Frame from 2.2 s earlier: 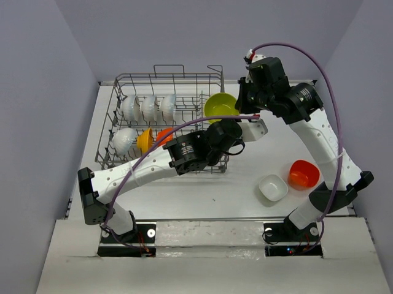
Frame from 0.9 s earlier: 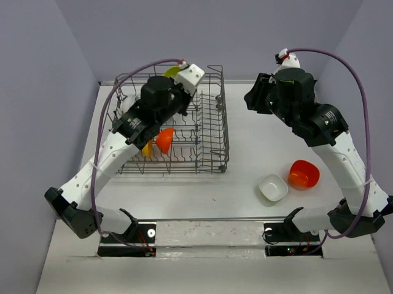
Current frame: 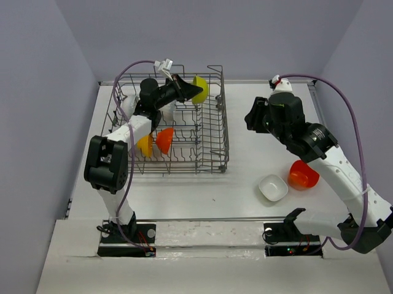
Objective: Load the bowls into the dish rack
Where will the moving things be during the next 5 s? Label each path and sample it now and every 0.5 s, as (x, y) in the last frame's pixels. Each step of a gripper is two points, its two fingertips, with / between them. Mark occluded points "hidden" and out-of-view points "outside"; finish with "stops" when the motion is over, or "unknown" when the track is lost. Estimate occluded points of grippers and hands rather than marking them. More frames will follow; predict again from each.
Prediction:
round lime-green bowl: (200, 89) (205, 94) (210, 98) (211, 102) (212, 104) (211, 105) (210, 107) (209, 109) (207, 110) (204, 111) (202, 109)
robot's left gripper: (202, 88)/(202, 88) (205, 90)/(205, 90) (211, 95)/(211, 95) (214, 99)/(214, 99) (214, 101)/(214, 101) (213, 102)/(213, 102) (212, 104)/(212, 104) (211, 106)/(211, 106) (208, 107)/(208, 107) (205, 108)/(205, 108) (202, 108)/(203, 108)
robot's right gripper: (246, 116)/(255, 117) (245, 122)/(254, 123) (243, 123)/(251, 124) (243, 124)/(251, 124) (233, 125)/(241, 125) (224, 128)/(232, 128) (224, 128)/(228, 128) stops

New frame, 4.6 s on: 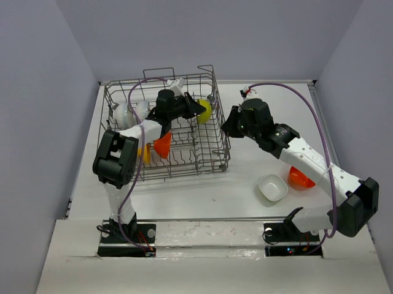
round lime-green bowl: (204, 111) (201, 109) (199, 107) (196, 105) (201, 104) stops
robot's left gripper: (204, 108)/(204, 108) (201, 108)/(202, 108) (196, 107)/(198, 107) (190, 107)/(192, 107) (185, 110)/(188, 109) (189, 96)/(193, 95) (196, 92)/(202, 92) (192, 91)/(199, 92) stops
robot's right gripper: (224, 126)/(225, 126) (224, 126)/(225, 126) (224, 126)/(225, 126) (223, 126)/(225, 126) (223, 126)/(225, 126) (223, 124)/(230, 124) (252, 116)/(265, 120) (262, 159)/(274, 163) (258, 178)/(271, 182) (254, 180)/(264, 183) (255, 179)/(262, 181)

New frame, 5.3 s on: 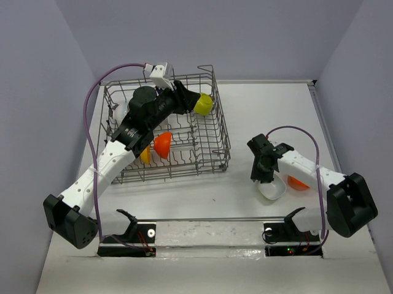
square green bowl with white inside: (271, 186) (272, 182) (264, 156) (256, 117) (248, 84) (241, 74) (237, 71) (236, 73) (237, 67) (242, 61) (245, 55)
robot's left gripper: (192, 93)/(200, 94) (192, 93)/(200, 94) (193, 94)/(200, 94) (201, 95)/(208, 96) (214, 95)/(218, 95) (217, 98)/(215, 94) (218, 94)/(214, 89) (227, 78)/(221, 72) (227, 72)/(219, 66) stops
robot's right gripper: (255, 180)/(261, 182) (258, 181)/(258, 181) (256, 148)/(256, 148) (261, 112)/(261, 112) (239, 80)/(239, 80) (252, 71)/(252, 71) (242, 79)/(242, 79) (241, 83)/(241, 83) (260, 79)/(260, 79) (264, 71)/(264, 71) (259, 66)/(259, 66)

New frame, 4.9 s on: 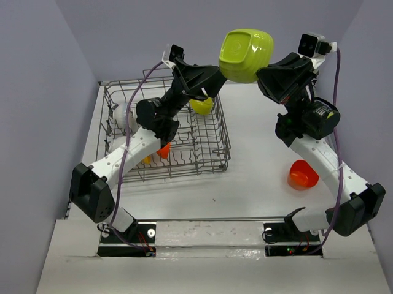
square green bowl with white inside: (246, 56) (241, 54) (240, 56) (241, 61) (242, 64) (241, 65) (235, 67) (200, 70) (198, 75) (199, 63) (196, 73)
robot's left gripper: (228, 70)/(218, 66) (225, 70)/(215, 67) (229, 70)/(220, 68) (230, 72)/(225, 71) (231, 74)/(228, 73) (231, 73)/(229, 73) (227, 71)/(225, 71) (186, 76)/(184, 77) (185, 85)/(184, 86) (198, 64)/(198, 64) (202, 74)/(203, 74)
robot's right gripper: (259, 67)/(259, 67) (254, 62)/(254, 62) (252, 65)/(252, 65) (252, 73)/(252, 73) (252, 78)/(252, 78) (251, 80)/(251, 80) (247, 84)/(245, 83) (226, 86)/(224, 87) (235, 91)/(233, 90) (244, 84)/(245, 84) (245, 96)/(248, 96)

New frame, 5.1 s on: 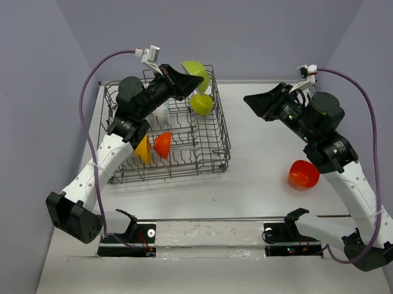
square green bowl with white inside: (195, 77) (198, 92) (201, 101) (203, 108) (204, 113) (204, 115) (204, 116) stops
robot's left gripper: (202, 77)/(202, 77) (202, 92)/(202, 92) (205, 98)/(205, 98) (207, 106)/(207, 106) (208, 110)/(208, 110) (208, 112)/(208, 112) (208, 113)/(208, 113) (208, 113)/(208, 113) (208, 115)/(208, 115) stops
robot's right gripper: (244, 96)/(247, 97) (239, 100)/(242, 100) (236, 104)/(238, 104) (232, 107)/(235, 107) (228, 112)/(232, 112) (224, 118)/(229, 118) (222, 119)/(227, 119) (218, 122)/(224, 122) (216, 123)/(221, 123) stops

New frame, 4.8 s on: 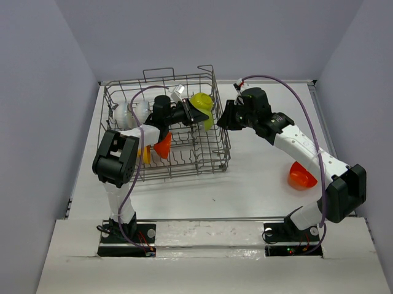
square green bowl with white inside: (205, 119) (204, 119) (203, 120) (201, 120) (200, 120) (200, 120) (199, 120) (204, 125) stops
robot's left gripper: (207, 116)/(208, 116) (206, 117)/(206, 117) (204, 118)/(204, 118) (202, 119)/(202, 119) (198, 120)/(200, 119) (194, 120)/(198, 119) (192, 121)/(198, 119) (190, 126)/(195, 125) (189, 126)/(194, 125) (195, 108)/(200, 107) (201, 114)/(206, 113)

